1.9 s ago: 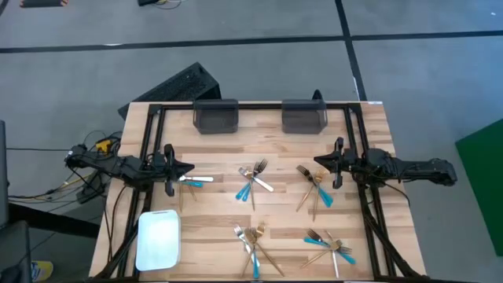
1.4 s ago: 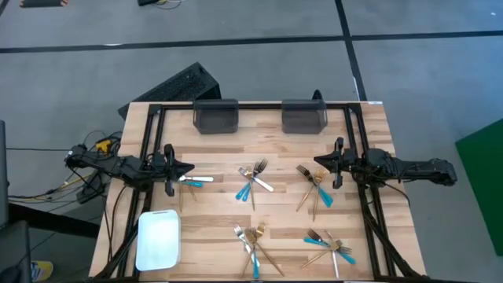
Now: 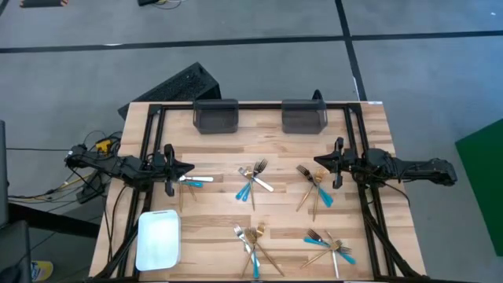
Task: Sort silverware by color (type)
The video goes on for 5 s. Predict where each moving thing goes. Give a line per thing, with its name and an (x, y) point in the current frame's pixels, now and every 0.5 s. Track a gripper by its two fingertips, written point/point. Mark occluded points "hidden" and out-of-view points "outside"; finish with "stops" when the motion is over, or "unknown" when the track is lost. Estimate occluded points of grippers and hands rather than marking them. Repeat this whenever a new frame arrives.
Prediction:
blue-handled fork: (251, 180) (251, 180) (251, 180) (251, 180) (251, 180) (251, 180) (251, 180) (251, 180) (251, 180) (262, 166) (274, 151)
blue-handled fork: (251, 183) (251, 183) (251, 183) (251, 183) (251, 183) (251, 183) (251, 183) (251, 183) (251, 183) (261, 188) (271, 193)
gold fork: (251, 187) (251, 187) (251, 187) (251, 187) (251, 187) (251, 187) (251, 187) (251, 187) (251, 187) (247, 191) (243, 194)
robot's left gripper: (195, 167)/(195, 168) (194, 165)/(194, 165) (188, 156)/(188, 156) (186, 146)/(187, 146) (186, 144)/(187, 144) (186, 139)/(187, 141) stops
robot's right gripper: (313, 160)/(314, 158) (314, 160)/(314, 158) (315, 154)/(315, 153) (315, 150)/(315, 149) (308, 143)/(312, 139) (308, 157)/(313, 153) (285, 159)/(290, 155) (267, 159)/(271, 156) (260, 166)/(264, 163) (261, 163)/(261, 163) (284, 137)/(284, 137)

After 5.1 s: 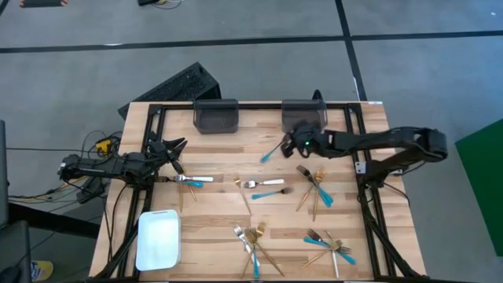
blue-handled fork: (275, 149) (298, 119) (305, 119) (304, 122) stops
white-handled fork: (264, 183) (264, 183) (264, 183) (264, 183) (264, 183) (264, 183) (264, 183) (264, 183) (259, 175) (247, 145) (241, 144)
robot's left gripper: (186, 139)/(187, 142) (186, 140)/(188, 142) (186, 140)/(188, 142) (188, 142)/(189, 144) (187, 141)/(189, 143) (188, 142)/(189, 144) (190, 146)/(192, 148) (194, 148)/(197, 155) (201, 151)/(204, 158) (208, 150)/(211, 157) (214, 143)/(217, 150)
robot's right gripper: (289, 131)/(289, 131) (315, 105)/(316, 105) (317, 106)/(319, 105) (317, 106)/(322, 104) (307, 129)/(313, 124) (288, 164)/(291, 158) (268, 183)/(270, 176) (268, 186)/(270, 178) (265, 182)/(266, 179) (249, 150)/(251, 147) (244, 150)/(245, 147)

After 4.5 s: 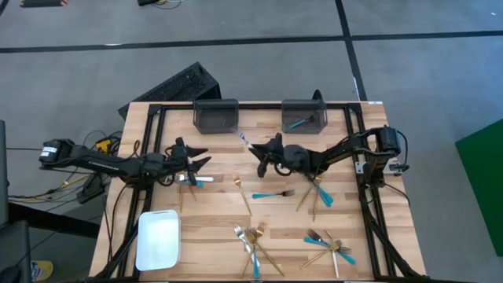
white-handled fork: (246, 142) (240, 144) (240, 141) (240, 142) (240, 143) (239, 146) (236, 149) (227, 140) (215, 128) (209, 119) (219, 121)
robot's left gripper: (209, 150)/(211, 157) (215, 143)/(217, 149) (223, 141)/(226, 147) (220, 138)/(223, 146) (228, 137)/(230, 144) (234, 141)/(234, 147) (230, 138)/(230, 141) (215, 121)/(215, 121) (196, 109)/(196, 109) (189, 107)/(193, 112) (200, 111)/(205, 118)
robot's right gripper: (248, 149)/(250, 147) (244, 149)/(246, 146) (247, 148)/(249, 144) (246, 152)/(248, 149) (245, 151)/(247, 148) (244, 154)/(246, 151) (241, 158)/(243, 156) (246, 155)/(250, 150) (252, 155)/(259, 148) (251, 155)/(258, 148) (250, 163)/(257, 155)

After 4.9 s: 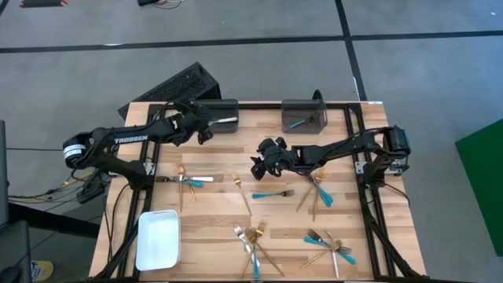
gold fork: (310, 189) (310, 189) (310, 189) (310, 189) (310, 189) (310, 189) (309, 187) (295, 176) (270, 160) (258, 154) (250, 155)
gold fork: (317, 196) (317, 196) (317, 196) (317, 196) (317, 196) (317, 196) (313, 195) (306, 195) stops
robot's left gripper: (199, 109)/(204, 116) (210, 148)/(213, 156) (221, 156)/(222, 165) (225, 156)/(226, 165) (227, 155)/(228, 164) (227, 152)/(229, 161) (226, 152)/(228, 161) (233, 155)/(234, 164) (254, 158)/(254, 167) (260, 150)/(261, 159) (262, 155)/(262, 155)
robot's right gripper: (251, 159)/(257, 152) (260, 182)/(264, 174) (301, 181)/(304, 175) (297, 183)/(301, 177) (298, 199)/(303, 195) (314, 198)/(320, 196) (315, 197)/(319, 195) (302, 182)/(303, 181) (265, 163)/(266, 161) (260, 163)/(261, 161) (259, 165)/(261, 162)

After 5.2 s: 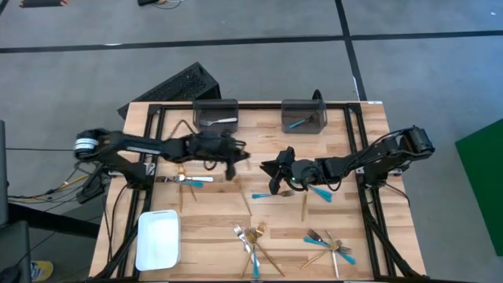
gold fork: (246, 156) (179, 146) (167, 209) (157, 225) (162, 230) (167, 236) stops
robot's left gripper: (248, 156)/(248, 156) (187, 174)/(187, 174) (173, 196)/(173, 196) (161, 214)/(161, 214) (156, 205)/(162, 208) (178, 178)/(183, 184) (199, 174)/(203, 181) (215, 148)/(217, 156) (213, 117)/(217, 124) (210, 133)/(214, 140) (213, 146)/(215, 154)
robot's right gripper: (260, 167)/(262, 163) (262, 164)/(264, 160) (265, 156)/(267, 152) (265, 153)/(268, 150) (265, 156)/(267, 152) (270, 162)/(273, 159) (288, 166)/(291, 162) (291, 150)/(294, 146) (300, 131)/(304, 127) (306, 151)/(313, 144) (306, 183)/(312, 177)

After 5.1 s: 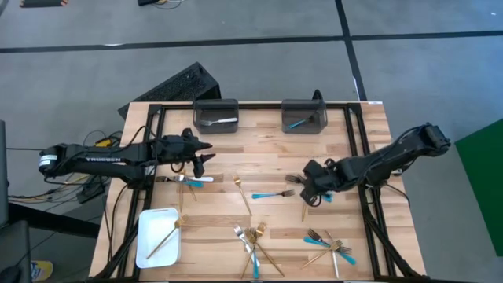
blue-handled fork: (314, 188) (314, 188) (311, 188) hidden hidden hidden hidden hidden (304, 125) stops
robot's right gripper: (306, 186)/(311, 180) (309, 188)/(313, 183) (308, 187)/(311, 183) (308, 184)/(308, 183) (302, 176)/(302, 175) (306, 143)/(306, 143) (300, 111)/(301, 110) (303, 109)/(305, 105) (296, 121)/(299, 117) (285, 163)/(288, 158) (265, 179)/(267, 175)

